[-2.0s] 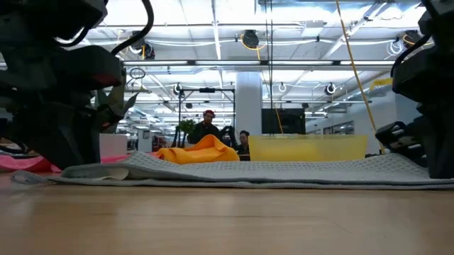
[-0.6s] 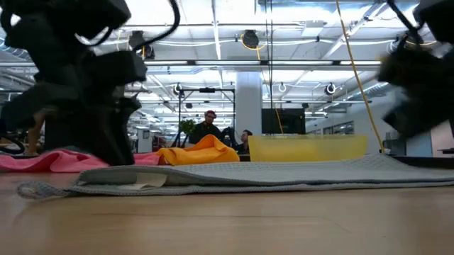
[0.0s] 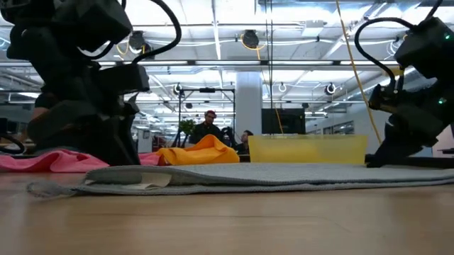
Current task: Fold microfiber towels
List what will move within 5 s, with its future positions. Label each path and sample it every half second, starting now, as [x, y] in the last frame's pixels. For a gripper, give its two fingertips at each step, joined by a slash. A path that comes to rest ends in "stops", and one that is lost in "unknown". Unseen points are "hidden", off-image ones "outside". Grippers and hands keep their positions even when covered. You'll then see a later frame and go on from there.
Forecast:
grey waffle-weave towel: [241, 176] [241, 179] [253, 178] [275, 175] [277, 178] [284, 184] [291, 189] [297, 193] [302, 196] stops
robot's left gripper: [134, 172]/[128, 176] [160, 135]/[156, 136] [143, 164]/[140, 167] [171, 135]/[170, 135] [171, 193]/[167, 196] [164, 130]/[156, 126] [177, 192]/[170, 190] [166, 134]/[154, 129] [182, 126]/[175, 122] [181, 108]/[174, 102] [183, 108]/[177, 103]
robot's right gripper: [372, 179]/[372, 179] [344, 147]/[344, 147] [358, 183]/[358, 183] [328, 143]/[328, 143] [339, 184]/[339, 184] [322, 162]/[322, 162] [309, 169]/[309, 169] [265, 178]/[265, 178] [261, 166]/[261, 166] [252, 155]/[252, 155] [264, 175]/[264, 175]

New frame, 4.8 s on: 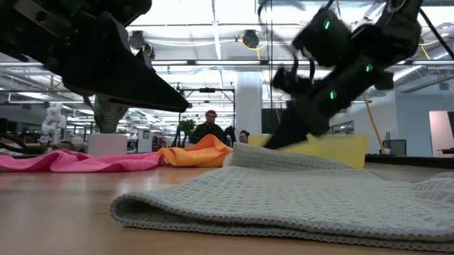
grey waffle-weave towel: [302, 196] [304, 197] [307, 199] [319, 200] [337, 203] [348, 205] [350, 206] [351, 203] [351, 187] [351, 170] [351, 173]
robot's left gripper: [184, 108]/[178, 103] [185, 107]/[179, 101] [183, 101]/[177, 93] [194, 121]/[184, 112] [237, 150]/[233, 146] [252, 150]/[253, 147] [255, 144]/[257, 139] [259, 160]/[262, 157] [216, 96]/[218, 90] [214, 96]/[217, 89] [220, 88]/[223, 80]
robot's right gripper: [260, 161]/[260, 161] [267, 146]/[267, 146] [298, 157]/[298, 157] [397, 153]/[397, 153] outside outside outside outside [325, 144]/[325, 145] [328, 157]/[327, 157] [327, 168]/[326, 168]

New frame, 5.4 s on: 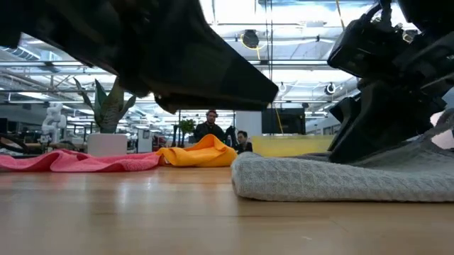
robot's left gripper: [266, 103]/[273, 95] [268, 150]/[274, 149] [242, 178]/[248, 180] [269, 138]/[276, 135] [246, 173]/[252, 175] [263, 153]/[270, 154] [264, 122]/[269, 120] [256, 186]/[254, 193] [260, 179]/[258, 184] [278, 170]/[284, 172] [280, 166]/[286, 167]
robot's right gripper: [326, 174]/[323, 174] [348, 104]/[338, 111] [358, 180]/[355, 179] [377, 111]/[377, 112] [444, 222]/[443, 222] [383, 170]/[383, 170] [383, 136]/[383, 136] [389, 158]/[389, 158] [417, 164]/[417, 164] [381, 175]/[381, 175] [396, 161]/[396, 161]

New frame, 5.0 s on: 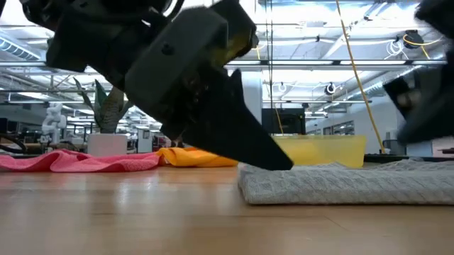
grey waffle-weave towel: [351, 183] [351, 183] [351, 183] [353, 162] [353, 125] [348, 86] [345, 97] [350, 123] [346, 135] [347, 151] [350, 163]
robot's left gripper: [280, 166]/[286, 167] [277, 137]/[271, 149] [276, 133]/[277, 142] [246, 83]/[247, 89] [220, 44]/[223, 47] outside outside outside outside outside outside
robot's right gripper: [396, 161]/[396, 161] [436, 189]/[393, 177] [378, 222]/[350, 203] [372, 212]/[369, 210] outside outside outside [304, 44]/[303, 45] [313, 91]/[313, 91] [325, 114]/[324, 114] [331, 153]/[330, 153]

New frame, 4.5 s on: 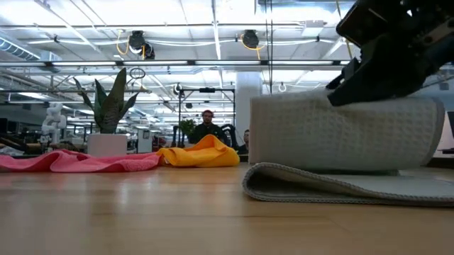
grey waffle-weave towel: [348, 152] [350, 164] [353, 175] [353, 178] [351, 177] [349, 177] [347, 178] [342, 178] [342, 178] [336, 172] [324, 158]
robot's left gripper: outside outside outside [256, 78]/[262, 77] [267, 156]/[272, 160] [240, 142]/[247, 147] [248, 145]/[254, 150] [242, 128]/[247, 132] [213, 153]/[216, 158] stops
robot's right gripper: [324, 118]/[324, 118] [331, 156]/[331, 156] [340, 178]/[329, 180] [334, 135]/[323, 142] [361, 156]/[360, 156] [397, 157]/[397, 157] [376, 169]/[376, 169] [358, 151]/[358, 151] [299, 148]/[291, 145] [277, 189]/[272, 182] [265, 102]/[265, 102]

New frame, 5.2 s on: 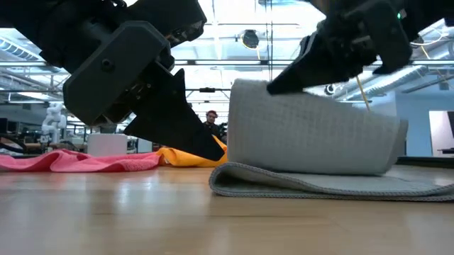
grey waffle-weave towel: [318, 149] [316, 165] [322, 175] [322, 173] [318, 162] [310, 157] [309, 153] [311, 155] [317, 160] [320, 167] [321, 169]
robot's left gripper: [216, 150]/[219, 154] [217, 149]/[221, 153] [208, 151]/[208, 157] [221, 145]/[223, 148] [223, 146]/[224, 149] [228, 123]/[230, 129] [280, 107]/[281, 118] [268, 112]/[272, 128] [268, 136]/[267, 151] [265, 140]/[262, 155] [259, 139]/[258, 143]
robot's right gripper: [268, 103]/[268, 102] [269, 146]/[269, 146] [325, 160]/[301, 154] [350, 187]/[337, 179] [321, 120]/[320, 120] [296, 123]/[296, 123] [305, 108]/[305, 108] [320, 128]/[320, 128] [332, 127]/[331, 127] [383, 144]/[350, 140] [386, 180]/[351, 164]

